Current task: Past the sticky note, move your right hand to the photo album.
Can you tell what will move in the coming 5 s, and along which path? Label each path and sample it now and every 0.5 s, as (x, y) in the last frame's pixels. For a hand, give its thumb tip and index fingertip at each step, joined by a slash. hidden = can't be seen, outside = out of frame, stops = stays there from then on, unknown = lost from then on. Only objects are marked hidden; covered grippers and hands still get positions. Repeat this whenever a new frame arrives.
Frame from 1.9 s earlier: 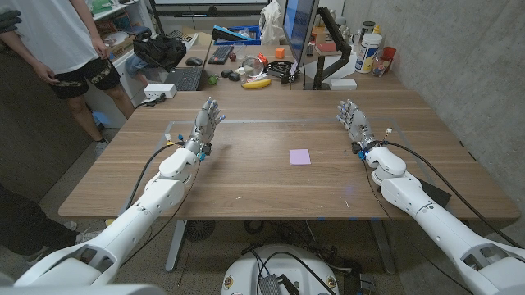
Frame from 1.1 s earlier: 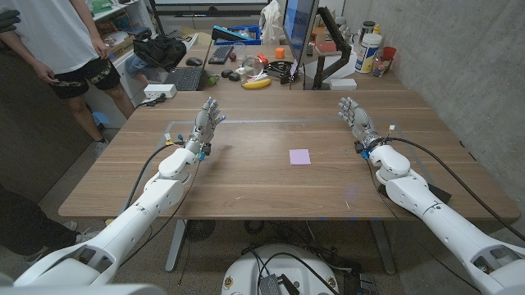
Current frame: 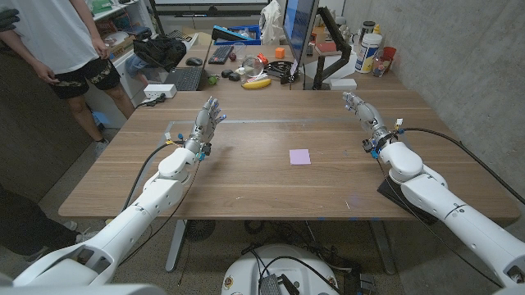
right robot hand: (345, 107)/(346, 93) (350, 103)/(347, 91) (354, 100)/(348, 88) (356, 97)/(349, 86) (358, 95)/(350, 85) (358, 93)/(352, 83) (359, 90)/(354, 83) (361, 90)/(357, 84) (365, 91)/(361, 86) (368, 93)/(364, 88) (371, 98)/(367, 93)

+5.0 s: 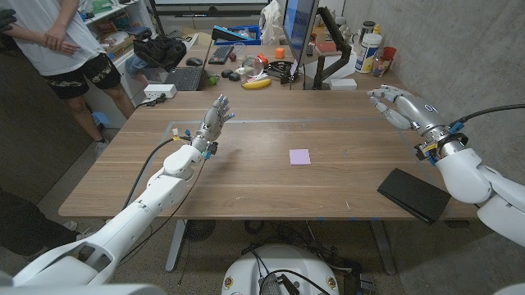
right robot hand: (371, 98)/(367, 93) (374, 101)/(371, 96) (378, 104)/(375, 99) (381, 108)/(378, 102) (384, 113)/(381, 107) (382, 117)/(381, 111) (384, 120)/(383, 115) (386, 124)/(385, 119) (388, 127)/(387, 123) (389, 132)/(388, 127) (390, 136)/(389, 132)

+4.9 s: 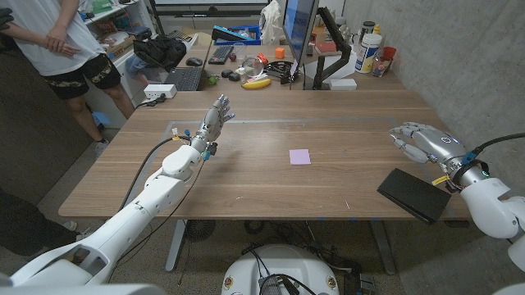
right robot hand: (390, 135)/(390, 131) (388, 138)/(388, 134) (388, 140)/(389, 136) (388, 143)/(388, 138) (388, 146)/(387, 141) (388, 148)/(387, 144) (388, 151)/(386, 146) (387, 153)/(385, 148) (386, 155)/(385, 149) (387, 157)/(387, 152) (388, 161)/(388, 155)

